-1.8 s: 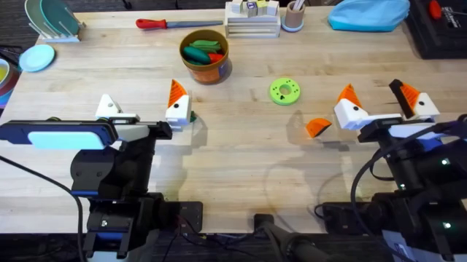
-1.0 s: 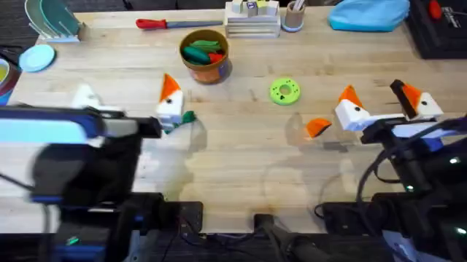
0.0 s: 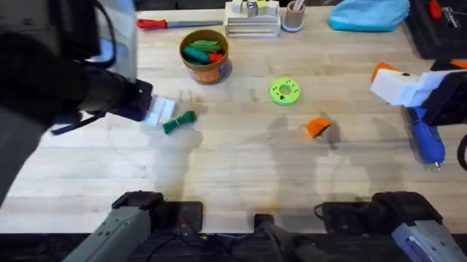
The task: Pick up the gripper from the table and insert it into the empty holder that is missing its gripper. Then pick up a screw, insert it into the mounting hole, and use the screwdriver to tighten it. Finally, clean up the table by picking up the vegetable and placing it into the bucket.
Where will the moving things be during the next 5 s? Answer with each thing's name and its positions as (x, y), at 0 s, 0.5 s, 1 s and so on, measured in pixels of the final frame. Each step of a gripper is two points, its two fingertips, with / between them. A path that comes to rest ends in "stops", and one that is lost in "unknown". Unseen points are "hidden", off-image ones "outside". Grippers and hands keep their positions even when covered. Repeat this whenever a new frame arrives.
robot's left gripper: (123, 90)/(165, 103) (178, 118)/(178, 118) (183, 75)/(218, 97) (212, 12)/(256, 34) (217, 6)/(261, 27) (210, 17)/(256, 46) (212, 68)/(251, 101) (214, 85)/(249, 117) (219, 99)/(250, 128) stops

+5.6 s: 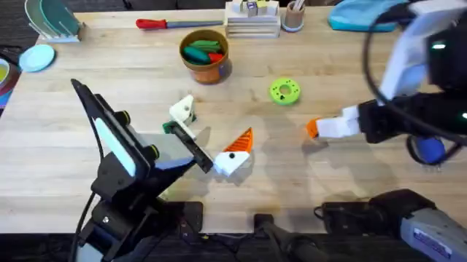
orange gripper finger: (318, 127) (318, 126) (319, 125) (300, 106) (256, 76) (217, 99) (208, 106) (206, 109) (204, 112) (204, 112) (208, 114)
robot's left gripper: (219, 99)/(250, 128) (219, 99)/(250, 128) (219, 99)/(250, 128) (219, 99)/(250, 128) (219, 99)/(250, 128) (219, 99)/(250, 128) (217, 98)/(248, 126) (217, 99)/(248, 125) (223, 104)/(252, 129) (222, 104)/(251, 128) (228, 107)/(255, 134)
robot's right gripper: (320, 123)/(354, 113) (310, 127)/(338, 118) (321, 124)/(324, 123) (320, 95)/(320, 95) (257, 80)/(257, 80) (224, 100)/(224, 100) (215, 98)/(215, 98) (212, 104)/(212, 104) (203, 109)/(203, 109) (197, 109)/(201, 112) (200, 103)/(206, 111)

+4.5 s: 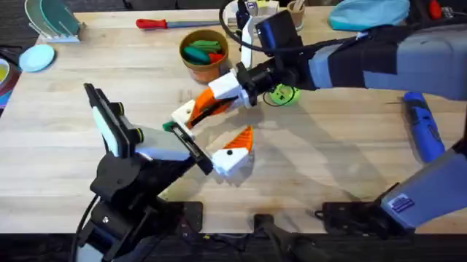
robot's left gripper: (222, 104)/(251, 128) (228, 107)/(255, 134) stops
robot's right gripper: (197, 109)/(201, 112) (200, 103)/(206, 111) (209, 82)/(219, 96) (256, 73)/(279, 78) (281, 95)/(304, 85) (275, 97)/(289, 89) (277, 99)/(285, 95) (281, 97)/(281, 96) (281, 93)/(281, 93) (275, 75)/(275, 75) (217, 85)/(217, 85)

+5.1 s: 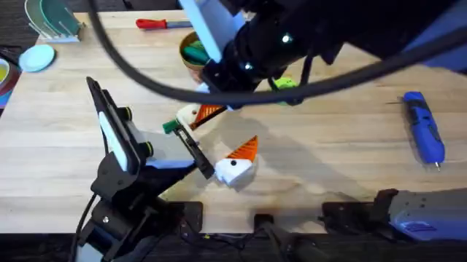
orange gripper finger: (207, 113) (207, 113) hidden hidden hidden hidden (210, 115) (216, 121) (223, 126) stops
small black screw: hidden hidden hidden hidden hidden hidden (196, 115) (202, 122) (207, 128) stops
robot's left gripper: (228, 106)/(256, 137) (228, 106)/(256, 137) (228, 106)/(256, 137) (228, 106)/(256, 137) (228, 106)/(256, 137) (228, 106)/(256, 137) (228, 106)/(256, 137) (241, 120)/(241, 120) stops
robot's right gripper: (210, 87)/(210, 87) (195, 97)/(195, 97) (194, 103)/(194, 103) (194, 108)/(194, 108) (185, 116)/(208, 91) (186, 107)/(218, 75) (264, 47)/(305, 25) (330, 104)/(364, 75) (336, 95)/(369, 71) (396, 69)/(435, 81) (409, 94)/(451, 99)

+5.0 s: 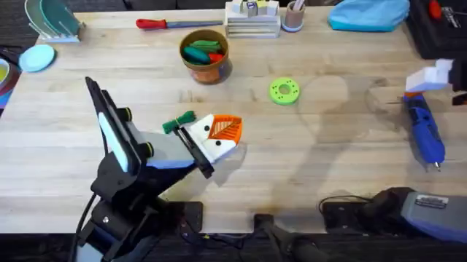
blue electric screwdriver: (424, 130) (424, 130) (423, 130) (427, 106) (432, 65) (438, 25) (323, 9) (226, 37) (198, 55) (195, 52) (206, 34)
robot's right gripper: (409, 94)/(451, 99) (408, 115)/(446, 111) (400, 117)/(431, 114) (412, 117)/(414, 117) (403, 103)/(403, 103) outside outside outside (182, 35)/(182, 35) (178, 38)/(178, 38) outside

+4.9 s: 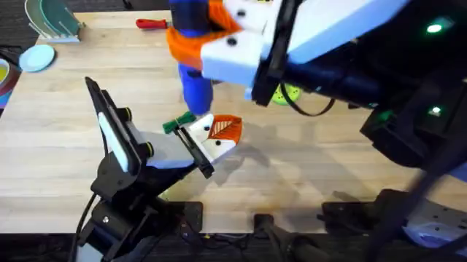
orange gripper finger: (223, 126) (223, 126) (223, 126) (223, 126) (223, 126) (212, 116) (205, 113) hidden hidden hidden hidden
small black screw: (207, 128) (207, 128) (207, 128) (207, 128) (207, 128) (198, 116) (191, 112) hidden hidden hidden hidden
blue electric screwdriver: (192, 38) (261, 18) hidden hidden hidden (325, 58) stops
robot's left gripper: (241, 120)/(241, 120) (241, 120)/(241, 120) (241, 120)/(241, 120) (241, 120)/(241, 120) (241, 120)/(241, 120) (238, 117)/(244, 123) (227, 104)/(255, 135) (183, 108)/(221, 126) (160, 98)/(203, 108) (151, 119)/(189, 110) (164, 116)/(195, 126)
robot's right gripper: (175, 17)/(175, 17) outside (322, 19)/(322, 19) (312, 58)/(312, 58) (311, 74)/(319, 42) (306, 79)/(321, 49) (308, 62)/(340, 34) (295, 69)/(326, 41) (286, 69)/(318, 47) (288, 57)/(324, 34) (288, 60)/(324, 37)

